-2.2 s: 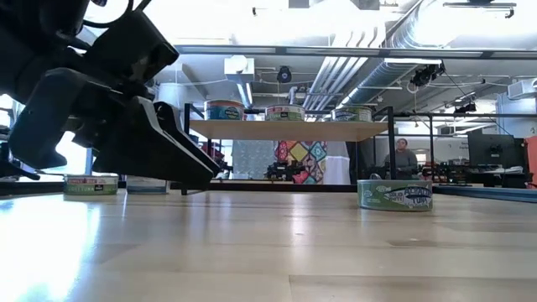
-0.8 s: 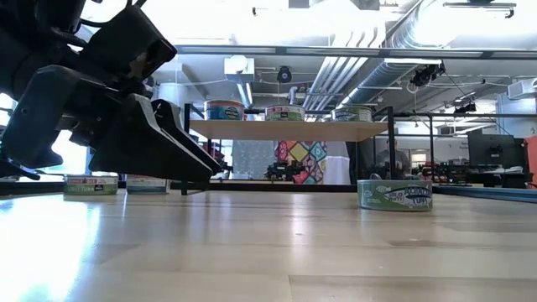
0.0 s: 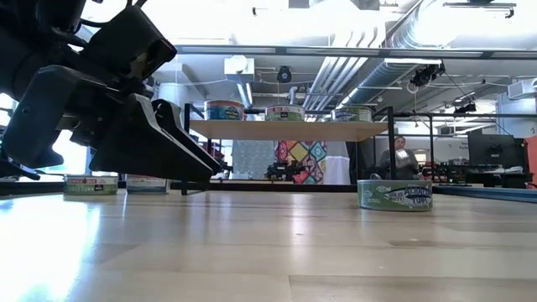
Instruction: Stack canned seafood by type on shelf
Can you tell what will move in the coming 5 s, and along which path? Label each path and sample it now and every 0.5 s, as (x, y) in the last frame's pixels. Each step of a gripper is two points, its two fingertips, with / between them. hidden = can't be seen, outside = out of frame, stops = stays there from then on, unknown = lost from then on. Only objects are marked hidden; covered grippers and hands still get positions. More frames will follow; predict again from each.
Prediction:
green light tuna can: hidden hidden hidden hidden hidden (278, 201) (274, 202) (260, 202) (256, 201) (253, 200) (252, 200)
robot's left gripper: (217, 171)/(209, 178) (216, 171)/(209, 178) (214, 171)/(205, 178) (215, 169)/(206, 176) (187, 108)/(172, 108) (182, 104)/(167, 104) (218, 168)/(211, 177) (222, 154)/(220, 163) (212, 140)/(208, 147) (209, 143)/(204, 150) (209, 143)/(204, 150)
robot's right gripper: outside outside outside outside (352, 186)/(352, 186) (265, 131)/(265, 131) (332, 170)/(332, 170) (323, 189)/(323, 189) (266, 121)/(265, 122) (239, 181)/(238, 164) (249, 194)/(248, 178)

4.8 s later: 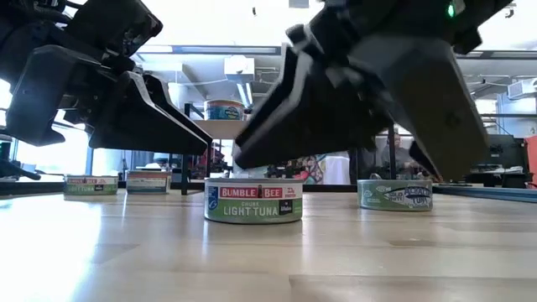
green light tuna can: (253, 200) (249, 199) (244, 198) (236, 184) (240, 197) (248, 197) (250, 194) (248, 180) (245, 165) (283, 159) (285, 117)
robot's left gripper: (209, 143)/(204, 150) (209, 143)/(204, 151) (186, 126)/(162, 151) (205, 151)/(183, 178) (219, 168)/(202, 194) (224, 203)/(218, 210) (233, 184)/(233, 184) (245, 151)/(245, 151) (247, 120)/(247, 120) (199, 137)/(199, 137) (153, 169)/(153, 169)
robot's right gripper: (241, 162)/(241, 145) (246, 218)/(246, 217) (233, 181)/(233, 181) (215, 135)/(215, 135) (207, 111)/(207, 111) (233, 6)/(233, 6) outside (286, 174)/(274, 137) (251, 180)/(255, 151) (280, 158)/(282, 146) (287, 29)/(291, 25)

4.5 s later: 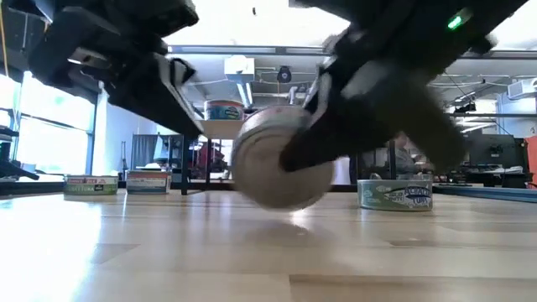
green light tuna can: (283, 159) (285, 117) (288, 76) (284, 98) (286, 102) (286, 106) stops
robot's left gripper: (199, 137)/(199, 137) (153, 169)/(153, 169) (201, 123)/(201, 123) (218, 121)/(218, 121) (210, 132)/(210, 132) (210, 130)/(210, 130) (210, 129)/(210, 129) (206, 126)/(206, 126) (200, 127)/(200, 127) (148, 133)/(148, 133) (108, 147)/(108, 147)
robot's right gripper: (280, 158)/(282, 146) (287, 29)/(291, 25) (287, 76)/(288, 72) (284, 101)/(284, 93) (285, 103)/(286, 94) (283, 103)/(284, 95) (282, 85)/(284, 77) (278, 46)/(274, 51) (348, 99)/(343, 96) (310, 119)/(314, 115) (260, 85)/(265, 89)

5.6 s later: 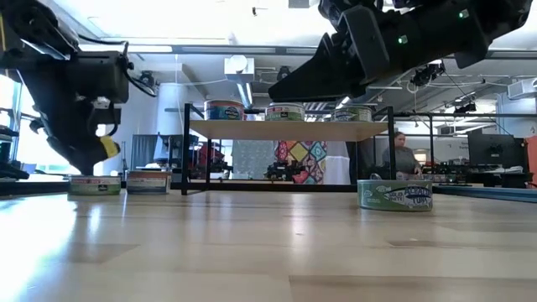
green light tuna can: (94, 185) (128, 190) (134, 191) (137, 190) (139, 190) (139, 190) (143, 185) (145, 179) (137, 172) (163, 148) (227, 93)
robot's left gripper: (85, 178)/(85, 178) (120, 179)/(120, 179) (139, 157)/(139, 157) (133, 182)/(133, 182) (127, 190)/(127, 190) (126, 191)/(126, 191) (130, 192)/(130, 192) (130, 193)/(130, 193) (121, 203)/(121, 203) (125, 200)/(125, 200) (126, 194)/(126, 194)
robot's right gripper: (269, 95)/(272, 99) (270, 95)/(273, 99) (230, 110)/(231, 109) (145, 176)/(145, 157) (139, 181)/(140, 168) (149, 173)/(146, 145) (161, 186)/(151, 152) (162, 198)/(151, 164) (151, 184)/(150, 156) (160, 170)/(163, 160) (252, 67)/(251, 59)

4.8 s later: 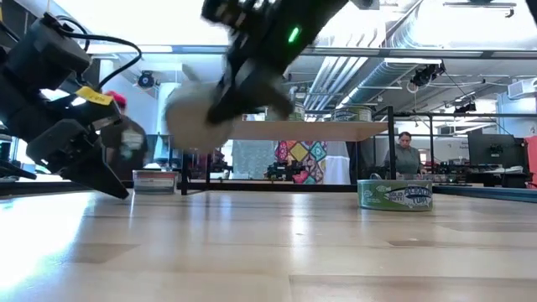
green light tuna can: (200, 117) (268, 57) (279, 84) (285, 90) (285, 93) (285, 96) stops
robot's left gripper: (124, 198)/(124, 198) (127, 192)/(127, 192) (129, 189)/(129, 189) (129, 189)/(129, 189) (129, 189)/(129, 189) (129, 189)/(129, 189) (129, 189)/(129, 189) (127, 189)/(127, 189) (126, 186)/(126, 186) (133, 177)/(133, 177) (140, 167)/(140, 167)
robot's right gripper: (210, 122)/(209, 113) (275, 59)/(275, 52) (285, 85)/(285, 79) (290, 92)/(290, 86) (293, 98)/(293, 88) (291, 98)/(292, 89) (286, 82)/(291, 77) (293, 64)/(291, 63) (357, 103)/(351, 102) (368, 156)/(365, 152) (394, 190)/(387, 181)

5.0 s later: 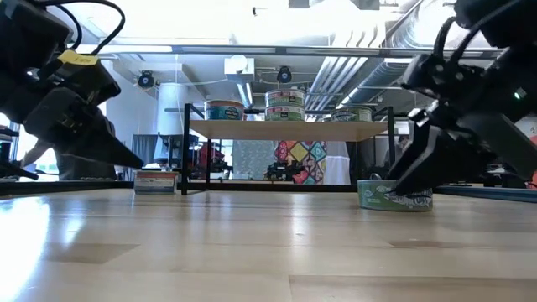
green albacore tuna can: (395, 195) (384, 195) (338, 179) (295, 170) (271, 167) (269, 168) (267, 168) (269, 155) (302, 91) (332, 70) (337, 105)
robot's left gripper: (140, 167)/(140, 167) (132, 166)/(132, 166) (151, 147)/(151, 147) (218, 134)/(207, 152) (266, 162)/(256, 189) (258, 178)/(253, 190) (258, 177)/(253, 190) (255, 180)/(249, 195) (232, 190)/(224, 207) stops
robot's right gripper: (394, 190)/(387, 181) (388, 199)/(388, 199) (329, 160)/(329, 160) (275, 139)/(275, 139) (256, 129)/(256, 129) (252, 112)/(254, 119) (272, 146)/(268, 134) (269, 153)/(267, 146) (307, 61)/(306, 55) (329, 72)/(329, 67) (332, 105)/(332, 99)

